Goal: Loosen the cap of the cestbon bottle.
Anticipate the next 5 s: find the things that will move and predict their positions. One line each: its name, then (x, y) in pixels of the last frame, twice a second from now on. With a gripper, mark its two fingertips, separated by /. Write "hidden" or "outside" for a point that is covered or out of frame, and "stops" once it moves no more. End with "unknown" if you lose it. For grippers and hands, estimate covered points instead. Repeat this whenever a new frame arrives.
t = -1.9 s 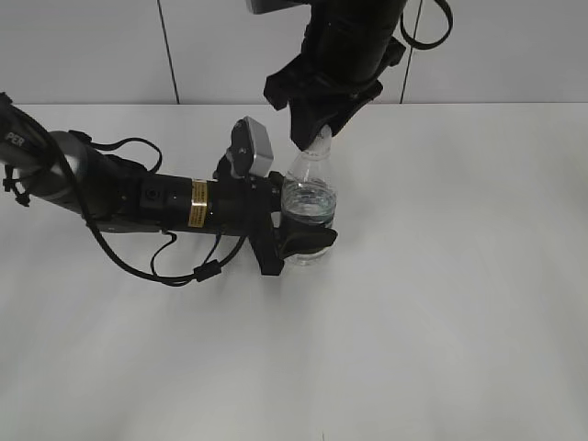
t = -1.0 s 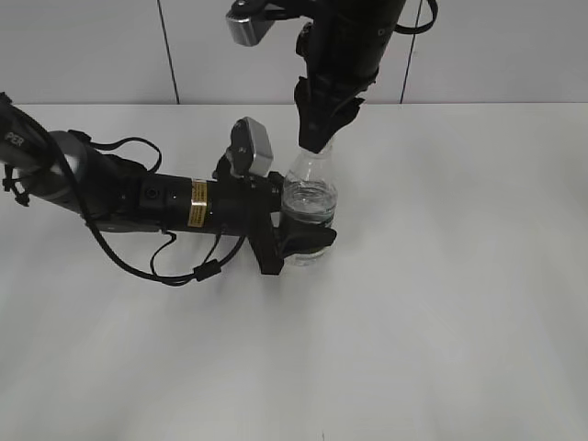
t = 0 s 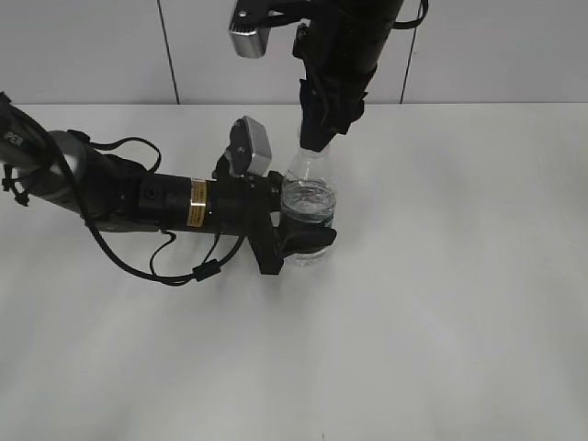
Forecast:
clear water bottle with green label: (309, 201) (309, 202) (310, 203) (310, 198) (308, 187) (306, 181) (306, 179) (306, 179) (305, 179) (297, 171) (293, 158)
white and green bottle cap: (315, 137) (324, 122) (333, 108) (390, 86) (495, 80) (485, 154) (477, 188) (474, 193) stops
robot's left gripper: (329, 210)/(336, 234) (329, 213)/(336, 238) (329, 214)/(336, 239) (329, 210)/(337, 234) (327, 196)/(338, 219) (326, 191)/(337, 213) (326, 191)/(337, 212) (326, 191)/(337, 212) (326, 191)/(337, 212) (314, 180)/(329, 197) (311, 167)/(327, 184)
robot's right gripper: (311, 145)/(310, 124) (314, 135)/(313, 114) (319, 118)/(321, 96) (392, 87)/(410, 76) (478, 92)/(502, 89) (470, 170)/(491, 169) (459, 196)/(479, 197) (463, 194)/(487, 194) (459, 184)/(491, 184) (465, 148)/(499, 148) (465, 146)/(499, 146)

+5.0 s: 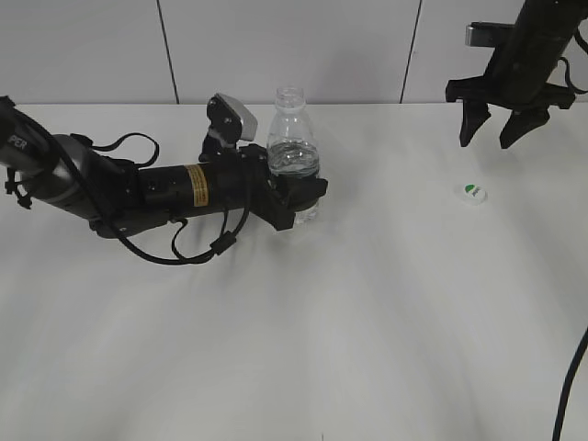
clear water bottle with green label: (293, 157) (294, 163) (297, 168) (300, 171) stops
robot's left gripper: (311, 168)/(327, 184) (312, 173)/(328, 190) (312, 174)/(328, 190) (316, 181)/(334, 202) (319, 165)/(338, 186) (318, 136)/(339, 157) (313, 82)/(338, 99) (219, 56)/(247, 62) (120, 72)/(148, 63) (32, 51)/(71, 45) (51, 50)/(91, 46)
robot's right gripper: (465, 146)/(499, 146) (465, 146)/(500, 146) (465, 145)/(499, 145) (464, 144)/(498, 145) (465, 144)/(498, 145) (465, 145)/(498, 145) (466, 149)/(500, 150) (466, 125)/(501, 126) (463, 94)/(497, 96) (474, 40)/(511, 42) (492, 65)/(536, 61)

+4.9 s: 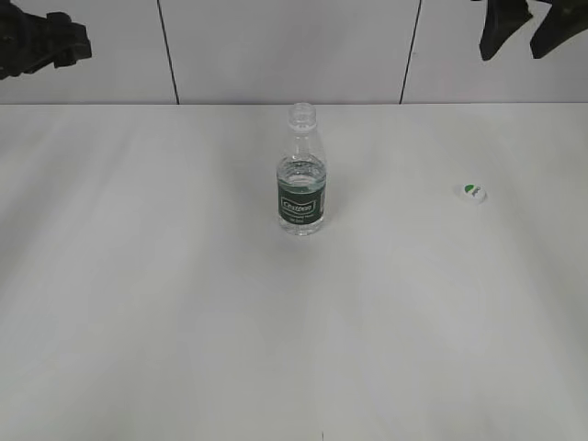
robot's left gripper: (48, 50)/(87, 46) (67, 54)/(104, 49) (69, 54)/(106, 49) (75, 54)/(112, 50) (75, 49)/(112, 44) (76, 46)/(113, 41) (71, 45)/(108, 40) (80, 40)/(118, 37) (76, 59)/(120, 62) (18, 124)/(71, 126) outside
robot's right gripper: (486, 59)/(529, 56) (586, 126)/outside outside outside stops

